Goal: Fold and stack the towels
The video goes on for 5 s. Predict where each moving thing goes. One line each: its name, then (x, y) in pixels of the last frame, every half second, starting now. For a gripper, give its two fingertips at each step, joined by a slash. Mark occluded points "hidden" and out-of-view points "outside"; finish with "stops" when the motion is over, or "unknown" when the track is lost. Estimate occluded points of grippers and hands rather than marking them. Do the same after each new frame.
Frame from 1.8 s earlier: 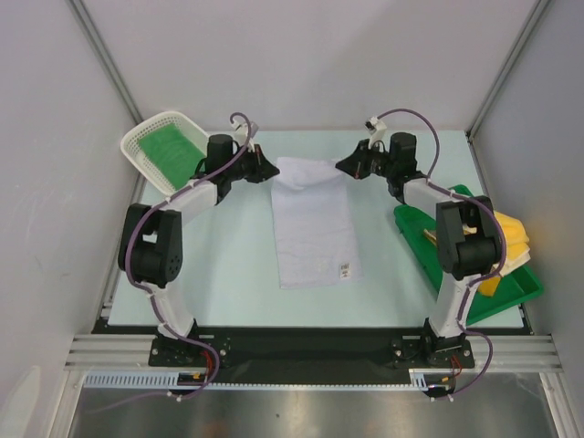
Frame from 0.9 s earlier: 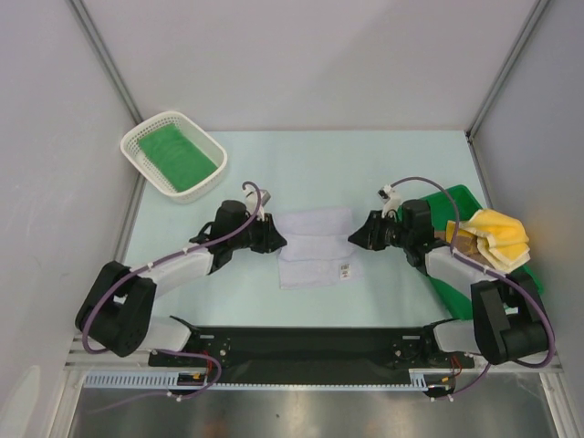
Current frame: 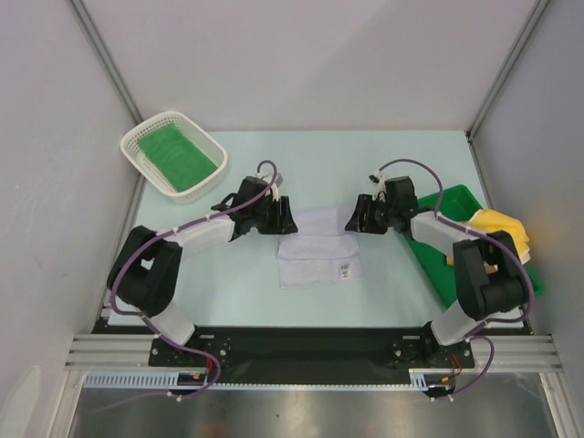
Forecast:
robot's left gripper: (283, 230)/(296, 230) (285, 247)/(297, 248) (276, 264)/(290, 267) (281, 246)/(296, 247) (280, 242)/(295, 242) (283, 251)/(295, 252) (275, 245)/(290, 246) (281, 245)/(295, 246) (284, 246)/(298, 246) (286, 249)/(300, 249) (296, 244)/(309, 245)
robot's right gripper: (346, 228)/(357, 229) (346, 239)/(356, 239) (355, 254)/(365, 254) (345, 230)/(358, 230) (338, 238)/(349, 238) (339, 247)/(348, 247) (339, 260)/(347, 259) (348, 255)/(350, 255) (348, 263)/(350, 262) stops

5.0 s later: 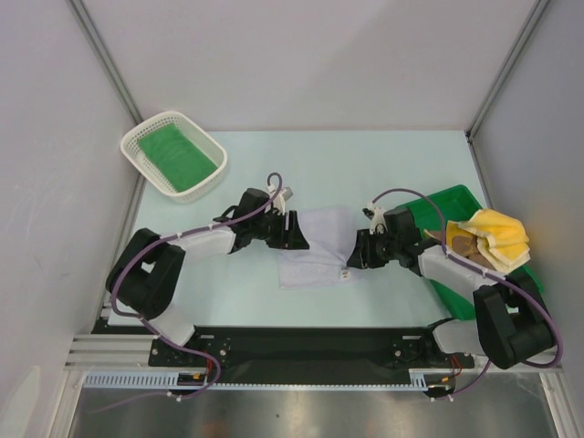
robot's left gripper: (296, 245)/(309, 246) (293, 261)/(305, 264) (274, 265)/(288, 267) (273, 271)/(286, 272) (266, 236)/(283, 233) (264, 225)/(279, 222) (276, 219)/(280, 218) (272, 214)/(283, 214) (273, 209)/(285, 211) (274, 212)/(281, 214) (279, 212)/(279, 212)
robot's right gripper: (347, 263)/(354, 262) (352, 261)/(360, 260) (356, 262)/(366, 262) (359, 264)/(366, 265) (365, 275)/(367, 276) (366, 266)/(370, 267) (358, 273)/(360, 273) (356, 272)/(359, 272) (339, 224)/(342, 224) (341, 219)/(345, 219) (343, 208)/(352, 207)

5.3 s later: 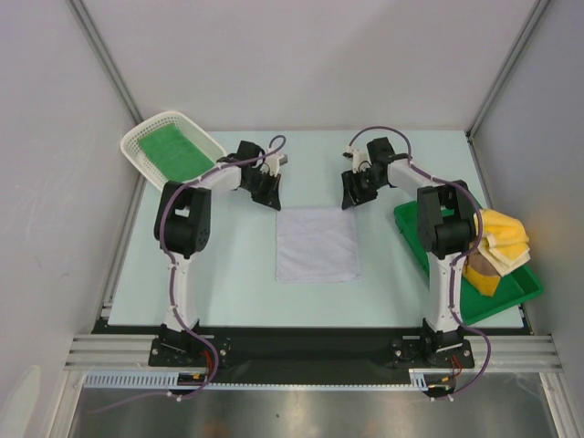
pale lavender towel: (317, 245) (313, 241) (311, 239) (310, 238) (310, 236) (310, 234) (310, 233) (310, 232) (309, 233) (306, 240) (305, 245)
robot's left gripper: (280, 209)/(280, 209) (281, 201)/(281, 201) (280, 200)/(280, 200) (281, 198)/(281, 198) (281, 194)/(281, 194) (283, 191)/(283, 191) (283, 193)/(283, 193) (283, 190)/(283, 190) (281, 189)/(281, 189) (275, 199)/(275, 199) (273, 216)/(273, 216)
robot's right gripper: (343, 208)/(352, 205) (347, 211)/(353, 209) (353, 210)/(353, 210) (353, 208)/(353, 208) (354, 203)/(357, 202) (350, 202)/(354, 200) (352, 205)/(352, 205) (354, 205)/(354, 205) (354, 207)/(354, 207) (349, 217)/(349, 217) (346, 247)/(346, 247)

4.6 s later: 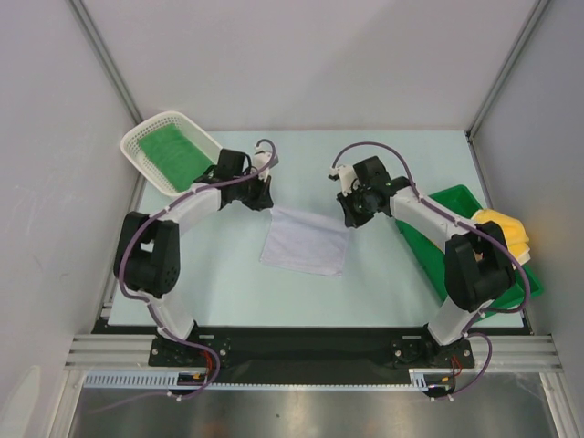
pale lavender towel: (306, 242) (305, 246) (304, 249) (303, 252) (304, 253) (305, 254) (305, 254) (306, 254) (307, 255) (287, 245) (255, 228)
robot's left gripper: (272, 205)/(272, 205) (272, 220)/(272, 220) (265, 241)/(266, 241) (255, 240)/(266, 244) (257, 257)/(265, 258) (262, 233)/(272, 234) (262, 243)/(275, 244) (262, 245)/(276, 247) (271, 250)/(278, 251) (264, 246)/(264, 246) (228, 211)/(228, 211)
robot's right gripper: (348, 223)/(348, 223) (346, 251)/(346, 251) (343, 267)/(343, 267) (337, 275)/(344, 272) (337, 276)/(343, 276) (334, 260)/(339, 260) (333, 261)/(338, 261) (333, 243)/(342, 243) (337, 242)/(348, 241) (337, 243)/(354, 241) (334, 244)/(360, 240)

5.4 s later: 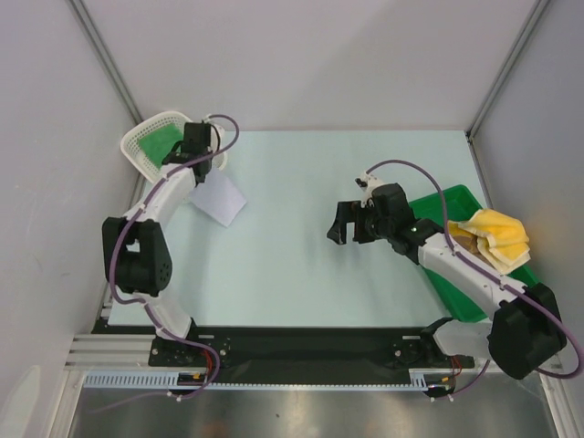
pale lavender towel: (216, 195) (198, 177) (184, 163) (179, 156) (176, 151) stops
yellow chick-face towel: (498, 239) (498, 239) (498, 239) (498, 239) (498, 239) (498, 239) (498, 239) (492, 234) (455, 215) (386, 229) (336, 271)
robot's left gripper: (187, 170)/(187, 170) (172, 148)/(172, 148) (159, 141)/(159, 141) (149, 126)/(157, 130) (144, 123)/(171, 127) (180, 141)/(212, 145) (255, 197)/(282, 208) (259, 200)/(286, 211) (260, 191)/(288, 203) (236, 190)/(267, 196) (224, 212)/(254, 212)
robot's right gripper: (329, 234)/(354, 231) (328, 234)/(353, 231) (328, 229)/(353, 225) (326, 228)/(350, 225) (328, 227)/(354, 224) (354, 195)/(385, 199) (471, 203)/(493, 224) (492, 229)/(504, 244) (465, 154)/(465, 154) (330, 253)/(330, 253) (255, 305)/(259, 302)

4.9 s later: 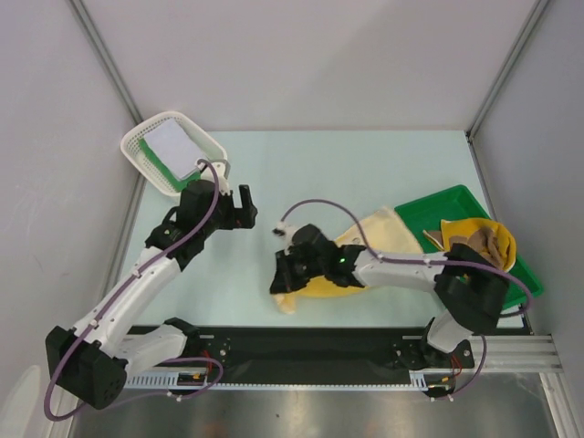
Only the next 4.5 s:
yellow chick-face towel: (354, 262) (319, 280) (320, 278) (320, 278) (320, 278) (320, 278) (319, 278) (322, 265) (334, 231) (339, 217)
robot's left gripper: (225, 209)/(255, 210) (258, 211)/(282, 216) (323, 217)/(340, 229) (340, 224)/(354, 237) (338, 219)/(353, 233) (342, 216)/(354, 228) (344, 222)/(350, 227) (341, 218)/(341, 218) (320, 151)/(320, 151) (299, 174)/(299, 174)
robot's right gripper: (271, 290)/(271, 290) (292, 266)/(304, 265) (389, 265)/(400, 275) (399, 273)/(405, 281) (392, 278)/(400, 286) (392, 275)/(396, 279) (392, 271)/(393, 273) (391, 249)/(391, 249) (392, 173)/(392, 173) (409, 187)/(409, 187)

